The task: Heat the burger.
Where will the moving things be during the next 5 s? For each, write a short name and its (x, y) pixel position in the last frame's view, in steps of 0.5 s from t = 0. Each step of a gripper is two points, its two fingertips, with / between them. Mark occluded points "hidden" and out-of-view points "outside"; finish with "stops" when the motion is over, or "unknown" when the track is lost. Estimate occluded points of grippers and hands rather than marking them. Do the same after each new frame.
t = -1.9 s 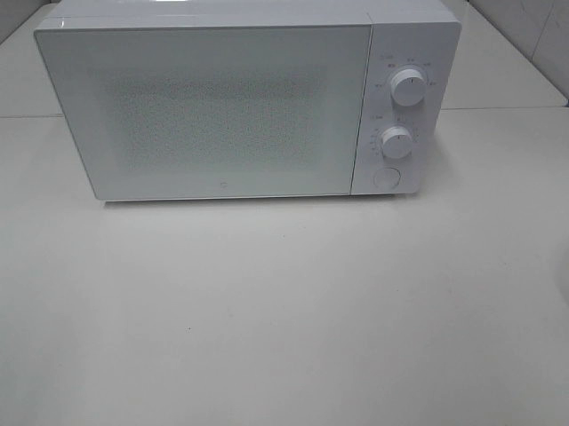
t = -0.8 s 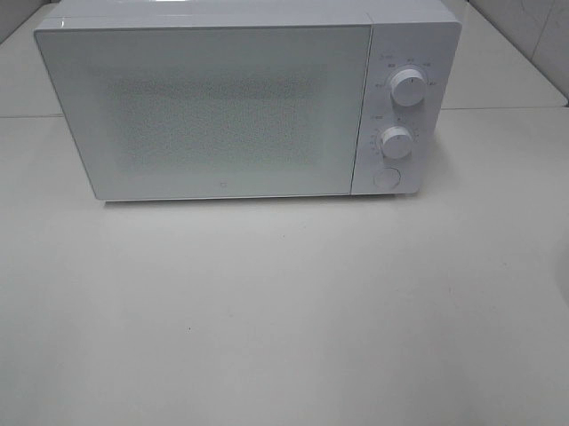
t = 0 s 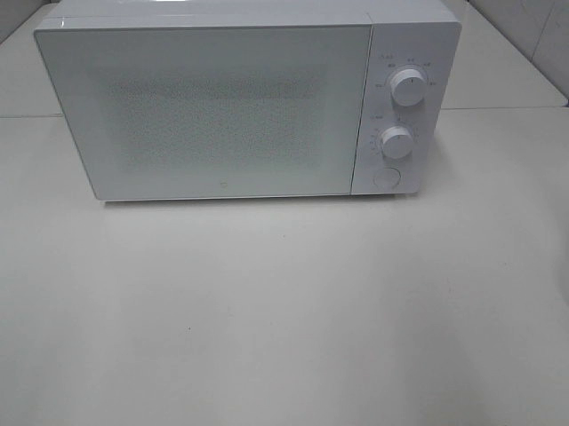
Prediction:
black robot gripper: outside (533, 154)/(530, 162) (510, 160)/(508, 168) (473, 171)/(471, 178) (435, 182)/(434, 188) (399, 185)/(398, 190) (388, 185)/(387, 191) (383, 178)/(382, 183) stops

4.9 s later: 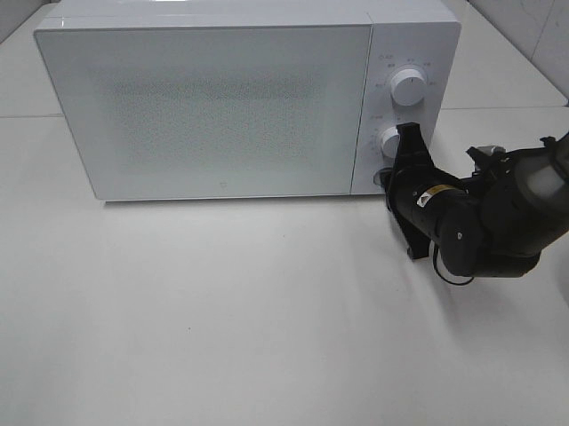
white microwave door: (213, 116) (213, 116) (196, 154) (145, 196) (132, 205) stops
black robot gripper: (382, 175)/(381, 180) (379, 175)/(378, 180) (378, 175)/(377, 180) (378, 175)/(377, 180) (379, 175)/(378, 180) (384, 178)/(383, 183) (389, 180)/(388, 185) (395, 183)/(393, 187) (394, 218)/(390, 221) (416, 227)/(411, 229) (478, 245)/(472, 247)

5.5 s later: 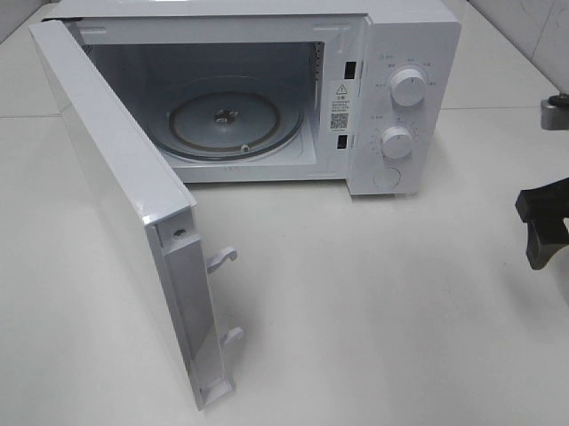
pink plate: hidden hidden hidden hidden hidden hidden hidden (567, 256) (549, 256) (530, 256) (491, 241)
burger: hidden hidden hidden hidden hidden hidden hidden hidden (539, 216) (531, 217) (484, 199)
black robot gripper: (540, 264)/(533, 265) (567, 286)/(567, 289) outside outside outside outside outside outside (551, 296)/(549, 309) (544, 296)/(542, 309) (516, 282)/(514, 294)

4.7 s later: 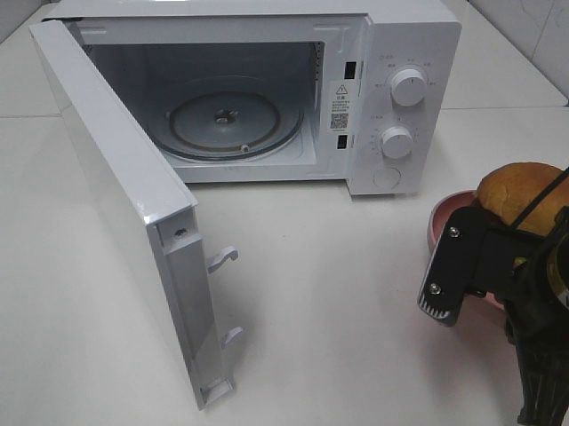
pink plate: (526, 256) (468, 231) (428, 234) (365, 225) (318, 195) (288, 177) (264, 165) (248, 156) (237, 140) (232, 134) (220, 122)
burger: (526, 217) (455, 187) (400, 193) (336, 186) (293, 158) (265, 141) (243, 132) (228, 125) (217, 108) (213, 102) (203, 93)
black robot gripper: (539, 296)/(537, 309) (501, 272)/(498, 285) (477, 268)/(472, 280) (420, 257)/(415, 269) (370, 224)/(366, 235) (334, 203)/(331, 214) (305, 189)/(302, 200) (287, 178)/(284, 189) (273, 161)/(270, 172) (266, 153)/(263, 163) (249, 143)/(247, 152)

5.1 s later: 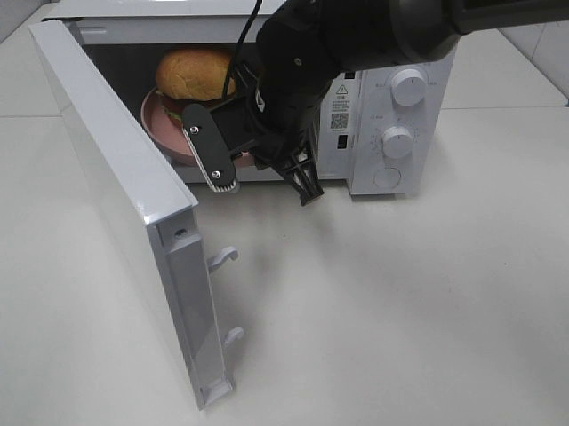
pink plate: (218, 120) (214, 120) (218, 115) (222, 110) (223, 107) (219, 110) (218, 112) stops
black robot gripper: (245, 140)/(244, 150) (238, 140)/(236, 150) (237, 136)/(236, 146) (236, 132)/(235, 141) (234, 131)/(233, 139) (231, 133)/(230, 142) (228, 135)/(227, 144) (230, 136)/(229, 145) (227, 136)/(226, 145) stops

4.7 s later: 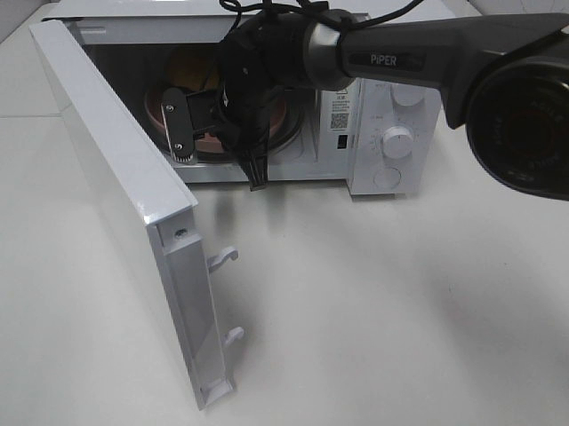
black robot gripper: (226, 136)/(225, 145) (225, 135)/(225, 146) (225, 134)/(225, 146) (225, 121)/(228, 150) (226, 111)/(230, 154) (229, 112)/(233, 158) (245, 114)/(250, 163) (281, 124)/(287, 176) (347, 132)/(350, 191) (427, 146)/(427, 207) (502, 138)/(503, 197)

